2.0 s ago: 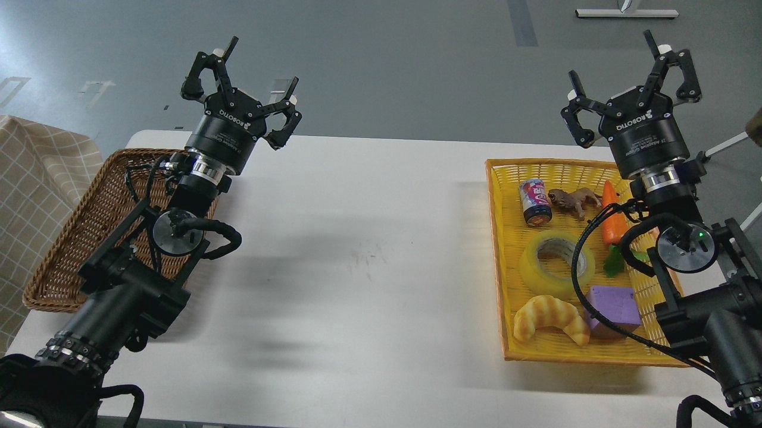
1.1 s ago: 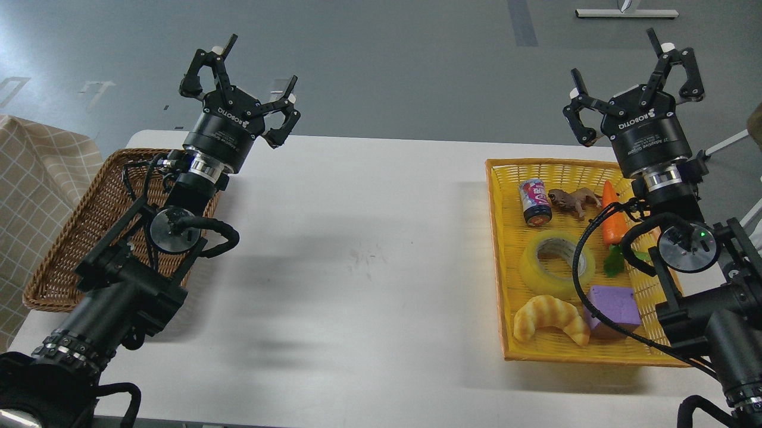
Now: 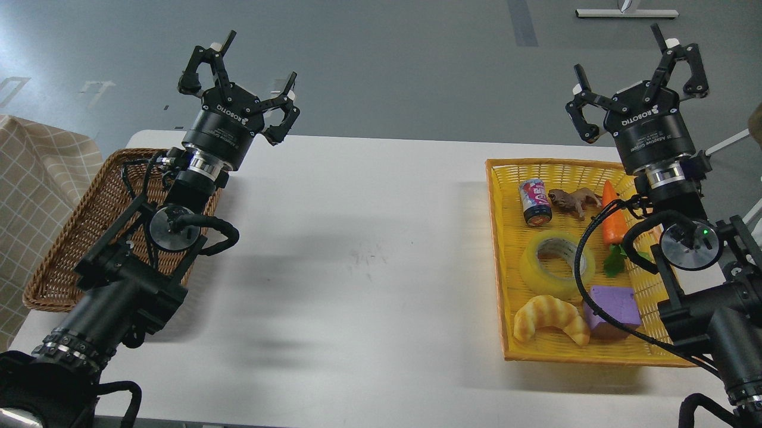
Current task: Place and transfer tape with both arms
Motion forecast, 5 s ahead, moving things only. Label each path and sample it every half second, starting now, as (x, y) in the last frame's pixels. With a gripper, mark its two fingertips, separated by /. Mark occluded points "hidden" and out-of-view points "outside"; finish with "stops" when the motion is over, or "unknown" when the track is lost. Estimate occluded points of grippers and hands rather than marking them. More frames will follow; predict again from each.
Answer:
robot's left gripper: (232, 36)/(288, 72) (231, 35)/(287, 71) (229, 35)/(285, 71) (228, 33)/(284, 70) (225, 32)/(282, 69) (226, 29)/(282, 67) (223, 23)/(281, 61) (209, 18)/(268, 56) stops
robot's right gripper: (656, 26)/(584, 62) (654, 25)/(583, 62) (652, 25)/(580, 62) (624, 24)/(568, 77) (600, 63)/(593, 111) (600, 141)/(635, 159) (601, 213)/(647, 216) (572, 240)/(615, 237) (571, 254)/(606, 250) (564, 264)/(585, 261) (573, 258)/(573, 258)

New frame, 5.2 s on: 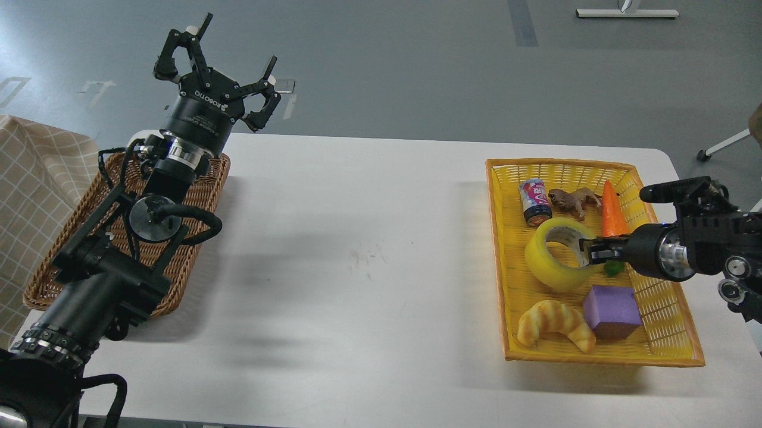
yellow tape roll: (562, 254) (569, 173) (515, 132) (449, 143) (396, 168) (365, 210) (376, 225) (386, 234) (388, 245) (390, 251) (391, 252)
robot's left gripper: (209, 18)/(268, 56) (209, 15)/(268, 53) outside/(273, 40) outside/(276, 36) outside/(283, 30) outside/(286, 31) outside/(287, 25) outside/(290, 24) outside/(290, 25) outside/(291, 26) outside/(291, 30)
robot's right gripper: (585, 247)/(585, 247) (603, 166)/(603, 166) (551, 115)/(551, 115) (470, 122)/(470, 122) (414, 154)/(414, 154) (373, 192)/(373, 192) (399, 211)/(399, 211) (401, 222)/(401, 222) (404, 233)/(404, 233) (394, 244)/(422, 229) (378, 224)/(418, 206)

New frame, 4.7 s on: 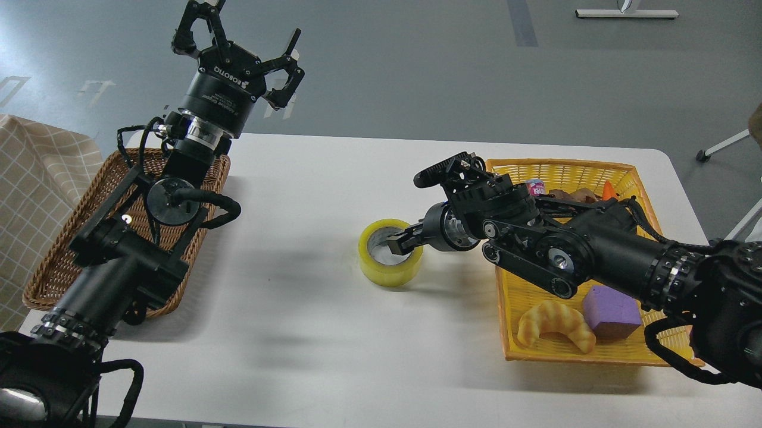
robot's left gripper: outside/(291, 28) outside/(287, 30) outside/(289, 30) outside/(267, 27) outside/(264, 29) outside/(267, 29) outside/(299, 51) (348, 84)/(329, 111) (367, 169)/(330, 163) (382, 202)/(345, 181) (395, 227)/(358, 203)
robot's right gripper: (388, 245)/(426, 227) (363, 198)/(405, 180) (389, 99)/(434, 92) outside outside outside outside/(680, 28) outside/(690, 56) outside/(699, 64) outside/(695, 72) outside/(695, 75)

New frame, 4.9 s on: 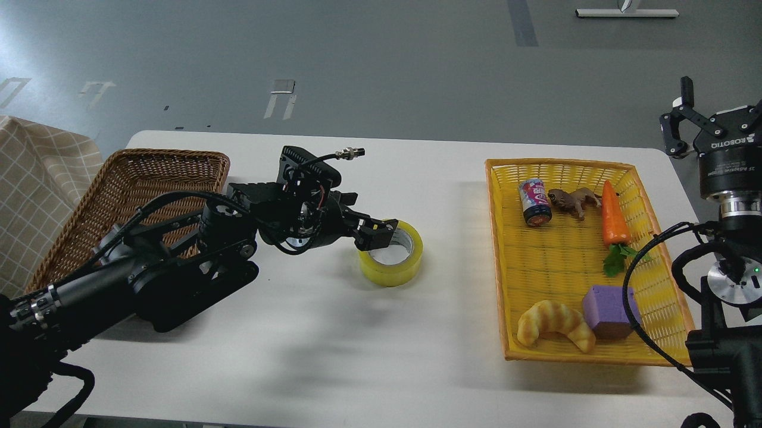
yellow tape roll: (391, 252) (391, 252) (391, 252) (386, 239) (367, 207) (281, 162) (188, 148) (143, 188) (131, 215) (133, 231) (135, 236)
robot's left gripper: (395, 223)/(357, 199) (389, 236)/(353, 215) (386, 243)/(361, 229) (363, 236)/(363, 236) (363, 187)/(363, 187) (277, 134)/(277, 134) (171, 131)/(171, 131) (117, 175)/(117, 175) (113, 207)/(113, 207) (111, 225)/(111, 225) (127, 230)/(99, 227)

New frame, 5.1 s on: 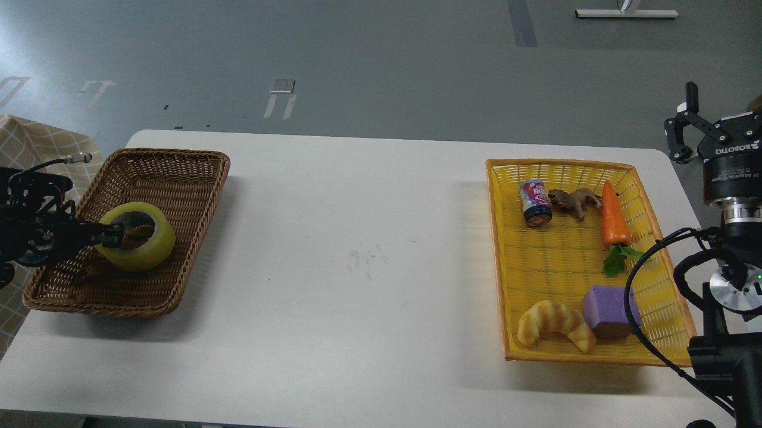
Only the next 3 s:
robot's left gripper: (131, 231)/(92, 226) (136, 202)/(90, 202) outside/(139, 24) outside outside outside (244, 2)/(294, 52)
robot's right gripper: outside/(700, 80) outside/(700, 80) outside/(711, 69) outside/(756, 37) outside outside outside/(653, 22)

